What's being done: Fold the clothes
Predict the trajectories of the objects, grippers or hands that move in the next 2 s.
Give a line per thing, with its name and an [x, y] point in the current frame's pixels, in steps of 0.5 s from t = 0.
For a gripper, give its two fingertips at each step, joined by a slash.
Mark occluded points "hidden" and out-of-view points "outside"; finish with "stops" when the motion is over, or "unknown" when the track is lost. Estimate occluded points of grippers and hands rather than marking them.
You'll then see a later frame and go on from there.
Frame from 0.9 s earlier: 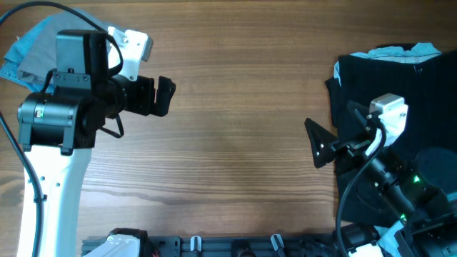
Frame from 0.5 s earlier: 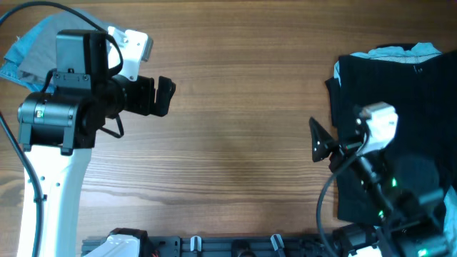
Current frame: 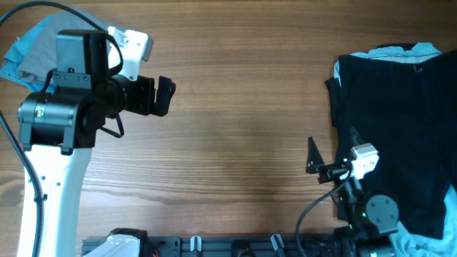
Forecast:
robot's left gripper: [133, 76]/[174, 88] [133, 76]/[174, 88] [122, 58]/[168, 73] [112, 128]/[156, 136] [128, 133]/[166, 140]

